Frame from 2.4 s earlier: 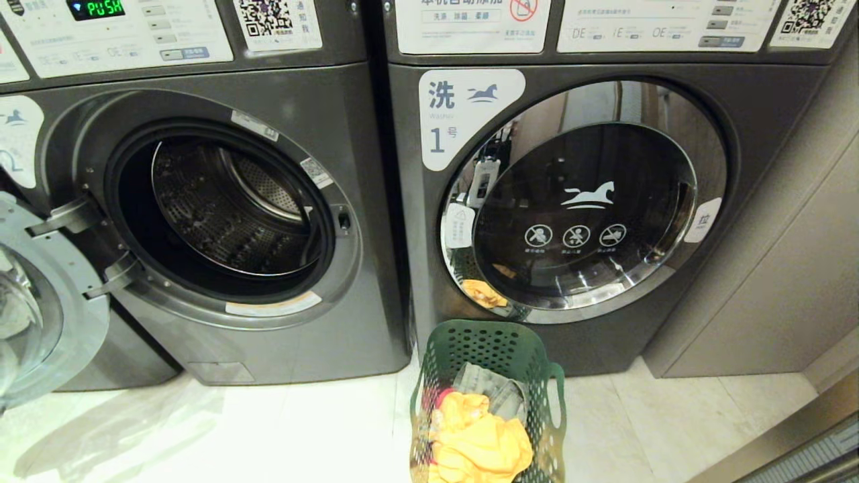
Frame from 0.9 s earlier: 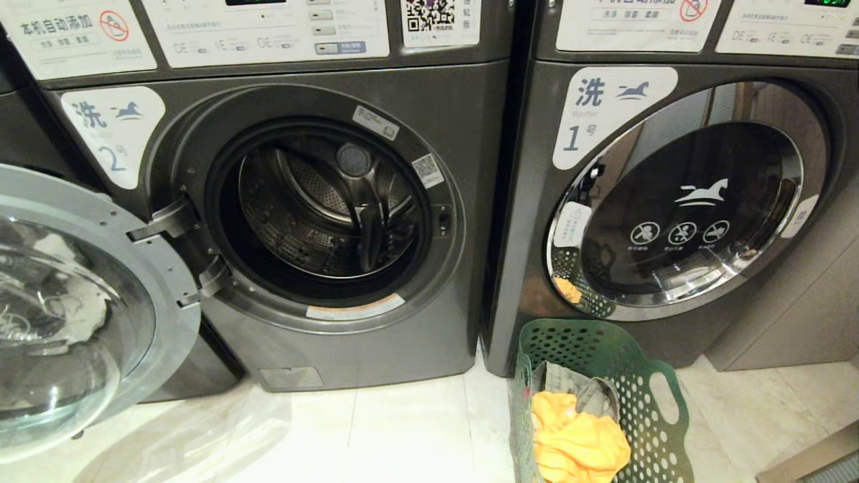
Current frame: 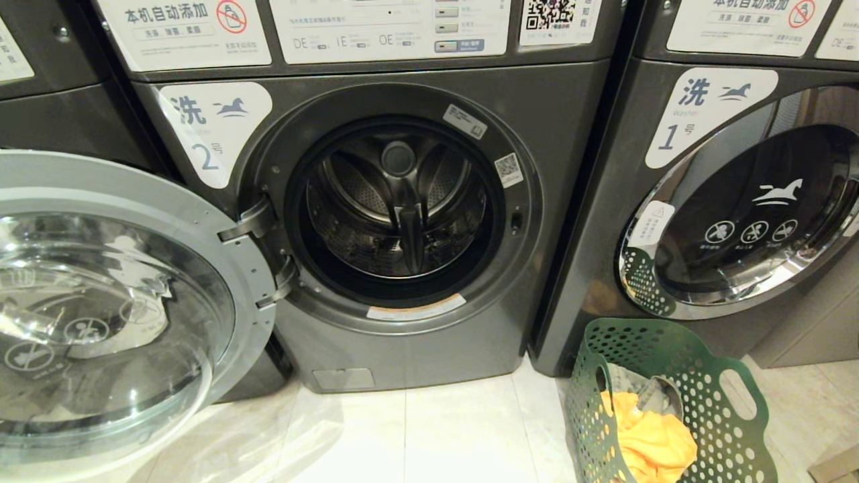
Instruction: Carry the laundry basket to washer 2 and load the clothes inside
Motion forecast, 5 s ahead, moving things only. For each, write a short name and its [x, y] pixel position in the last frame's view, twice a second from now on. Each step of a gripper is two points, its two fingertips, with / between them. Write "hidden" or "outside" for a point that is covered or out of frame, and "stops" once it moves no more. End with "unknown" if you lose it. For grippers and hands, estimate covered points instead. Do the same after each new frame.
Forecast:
yellow shirt: [648, 440] [651, 440] [651, 440] [651, 440] [656, 431] [660, 422] [670, 407] [679, 395] [681, 392] [682, 394] [689, 420]
grey denim shorts: [642, 396] [644, 396] [644, 396] [644, 396] [650, 386] [655, 374] [664, 360] [673, 347] [676, 345] [677, 347] [685, 370]

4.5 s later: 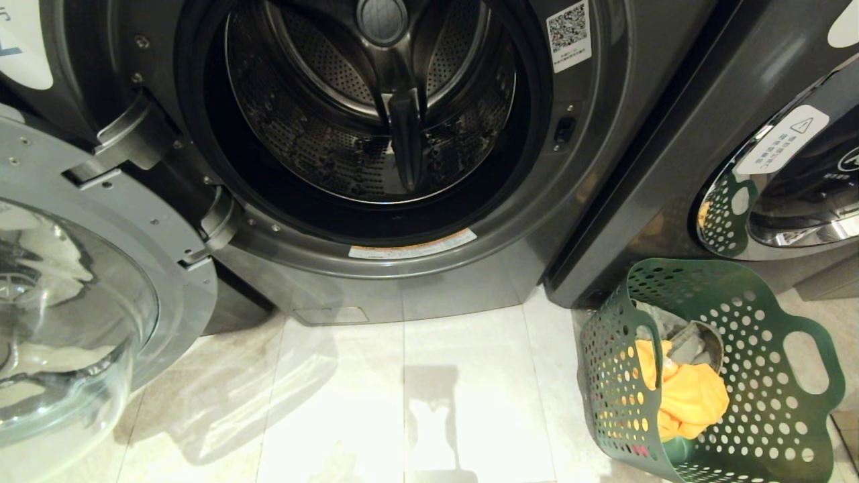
yellow shirt: [682, 392] [689, 420] [690, 421] [690, 421] [690, 421] [690, 421] [690, 421] [690, 421] [683, 426] [672, 429] [672, 428]
grey denim shorts: [676, 345] [685, 370] [685, 371] [685, 372] [685, 372] [685, 372] [685, 372] [685, 372] [682, 374] [678, 379] [676, 380]
robot's right gripper: outside outside outside outside [827, 461]/outside [751, 422]/[812, 461] [704, 426]/[766, 448] [681, 419]/[732, 429] [654, 420]/[696, 424] [636, 429]/[662, 430] [659, 425]/[663, 426]

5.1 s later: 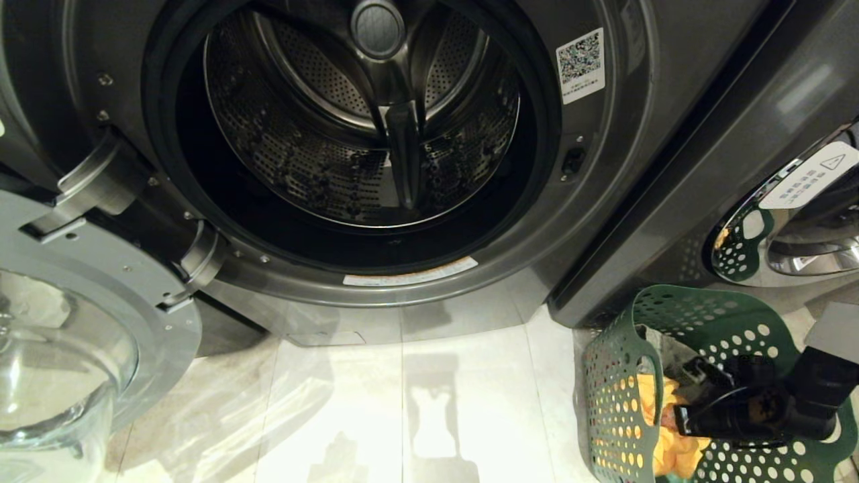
yellow shirt: [672, 428] [694, 428] [728, 434] [745, 403] [702, 364] [584, 314] [470, 238] [421, 198] [405, 170] [398, 188] [397, 200]
robot's right gripper: [665, 421]/[670, 422] [705, 417]/[710, 417] [773, 446]/[781, 446] [818, 408]/[828, 407] [750, 354]/[757, 347] [625, 282]/[633, 273] [467, 190]/[477, 187] [425, 141]/[434, 141] [410, 102]/[418, 102] [405, 139]/[412, 138] [407, 160]/[414, 159]

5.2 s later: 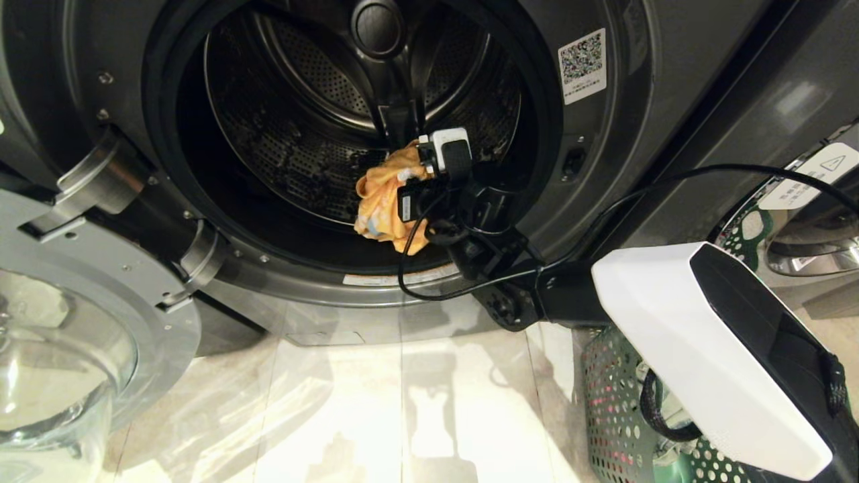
yellow shirt: [397, 200] [399, 203] [400, 206] [402, 208] [406, 193] [411, 197] [415, 204] stops
robot's right gripper: [405, 160]/[424, 157] [394, 179]/[439, 171] [393, 191]/[447, 186] [398, 230]/[456, 221] [386, 148]/[452, 150] [383, 190]/[445, 187] [403, 252]/[463, 245] [440, 333]/[499, 313] [562, 389]/[608, 374] [719, 358]/[737, 361] [713, 376]/[765, 392]

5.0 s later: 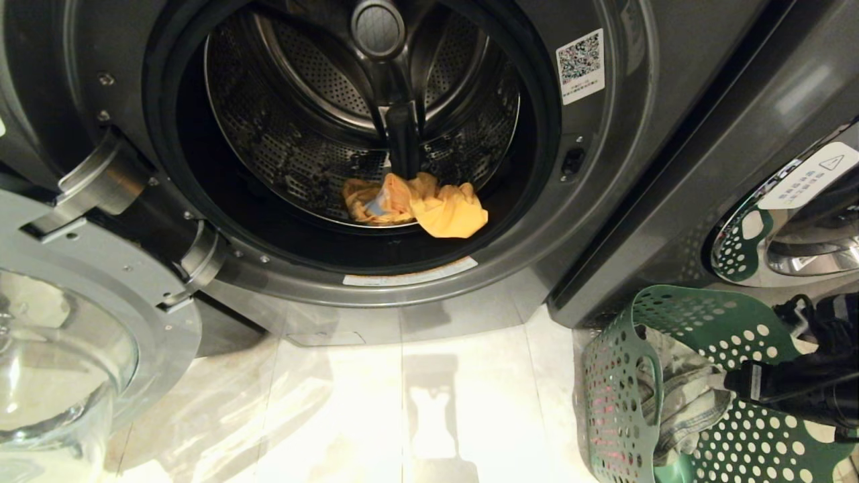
grey denim shorts: [678, 390] [678, 390] [678, 390] [678, 391] [674, 394] [678, 398] [683, 411] [709, 371] [738, 323] [762, 276] [694, 265]
robot's right gripper: [713, 376]/[765, 392] [672, 377]/[724, 401] [637, 353]/[679, 384] [623, 341]/[662, 372] [628, 359]/[654, 378] [649, 375]/[653, 378] [691, 384]/[696, 388] [806, 430]/[814, 435] outside outside [773, 111]/[779, 109]

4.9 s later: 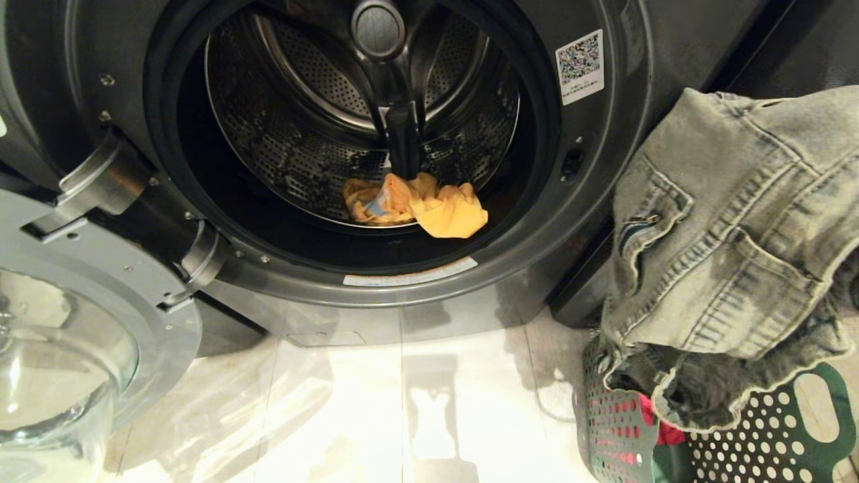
grey denim shorts: [734, 255] [586, 283] [483, 204] [459, 216] [434, 229] [415, 241] [413, 246] [412, 246] [408, 242] [404, 241] [401, 240]
robot's right gripper: [832, 109]/[838, 106] [610, 160]/[618, 156] [480, 70]/[490, 70] [441, 81]/[450, 80] [433, 126]/[440, 126] [434, 155]/[440, 154] [421, 177]/[451, 173] [402, 188]/[449, 181] [391, 185]/[445, 175] [395, 206]/[451, 191] [418, 261]/[472, 221]

